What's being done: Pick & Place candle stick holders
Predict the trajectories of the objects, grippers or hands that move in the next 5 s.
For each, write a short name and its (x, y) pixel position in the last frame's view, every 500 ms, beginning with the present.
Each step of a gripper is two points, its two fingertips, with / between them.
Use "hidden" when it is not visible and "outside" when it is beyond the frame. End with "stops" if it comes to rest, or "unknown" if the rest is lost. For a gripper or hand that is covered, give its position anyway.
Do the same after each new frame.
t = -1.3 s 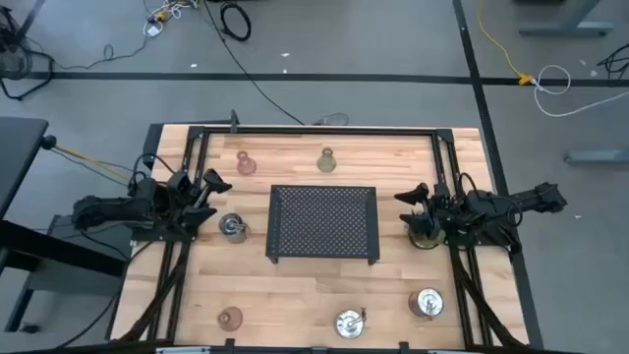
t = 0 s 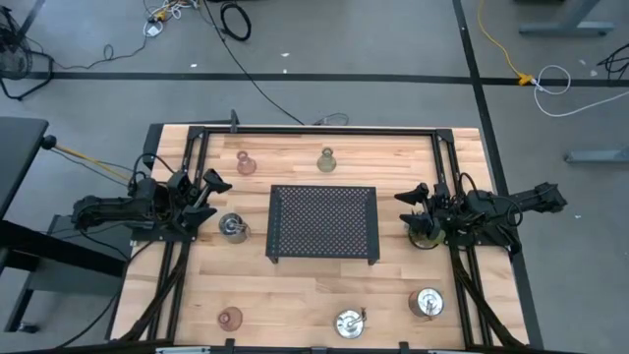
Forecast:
robot's right gripper: (398, 216)/(394, 197) (398, 216)/(394, 197) (398, 216)/(394, 197) (412, 187)/(403, 179) (431, 177)/(413, 171) (431, 175)/(414, 170) (424, 187)/(412, 176) (407, 257)/(413, 237) (419, 280)/(438, 260) (419, 302)/(447, 289) (402, 316)/(429, 303)

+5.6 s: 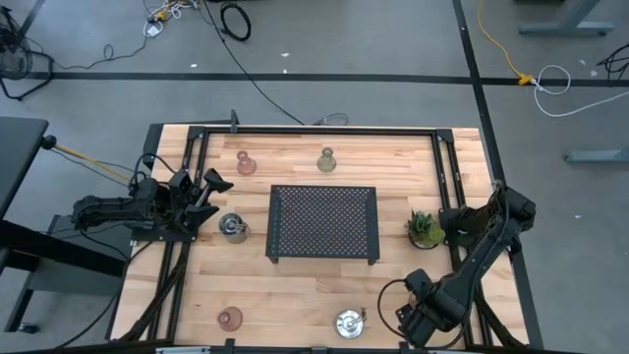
dark candle jar with metal lid and orange label: hidden hidden hidden hidden hidden hidden (421, 303) (410, 296) (391, 278) (348, 219) (363, 134)
robot's right gripper: (418, 314)/(445, 301) (419, 320)/(444, 305) (416, 314)/(439, 298) (403, 311)/(424, 294) (402, 313)/(421, 293) (406, 314)/(424, 296) (407, 315)/(424, 299) (399, 306)/(416, 290) (390, 284)/(403, 272) (347, 225)/(352, 218) (360, 146)/(364, 130)

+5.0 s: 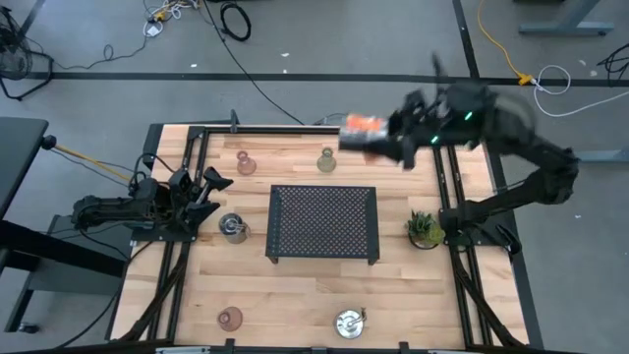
dark candle jar with metal lid and orange label: (363, 134) (362, 155) (360, 179) (359, 194) stops
robot's right gripper: (360, 146)/(364, 130) (366, 164)/(377, 144) (362, 192)/(373, 172) (360, 201)/(372, 182) (359, 207)/(370, 187) (360, 207)/(370, 187) (359, 210)/(369, 190) (357, 209)/(367, 187) stops

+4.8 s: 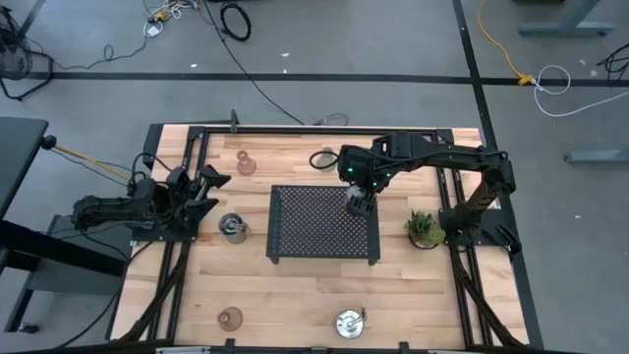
robot's left gripper: (230, 179)/(219, 200) (230, 179)/(219, 200) (230, 178)/(219, 200) (231, 179)/(219, 200) (230, 165)/(221, 180) (223, 153)/(219, 164) (216, 156)/(227, 167) (223, 191)/(239, 204) (215, 196)/(233, 209) (216, 197)/(234, 213) (219, 198)/(237, 216)
robot's right gripper: (355, 207)/(365, 182) (355, 207)/(365, 182) (359, 196)/(370, 171) (368, 170)/(384, 147) (372, 161)/(390, 139) stops

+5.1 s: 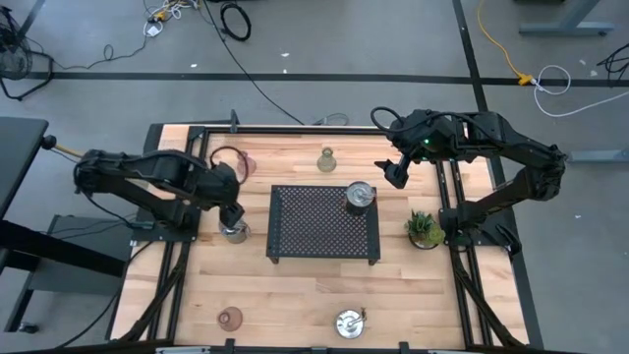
robot's left gripper: (220, 198)/(239, 215) (220, 214)/(237, 234) (222, 222)/(239, 241) (218, 216)/(234, 235) (216, 217)/(234, 233) (217, 215)/(236, 229) (223, 214)/(241, 228) (225, 215)/(243, 229) (225, 215)/(241, 231) stops

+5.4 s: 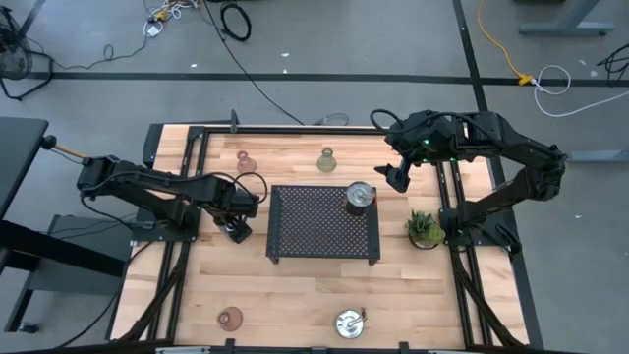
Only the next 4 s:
gray glass candle jar with metal lid: (233, 228) (233, 228) (230, 223) (264, 203) (296, 195) (310, 194) (319, 194) (322, 195) (326, 194)
robot's left gripper: (225, 217)/(240, 234) (225, 221)/(239, 236) (218, 209)/(233, 226) (256, 184)/(269, 203) (291, 178)/(301, 198) (301, 176)/(311, 195) (310, 174)/(321, 193) (312, 173)/(324, 193) (318, 173)/(329, 193)

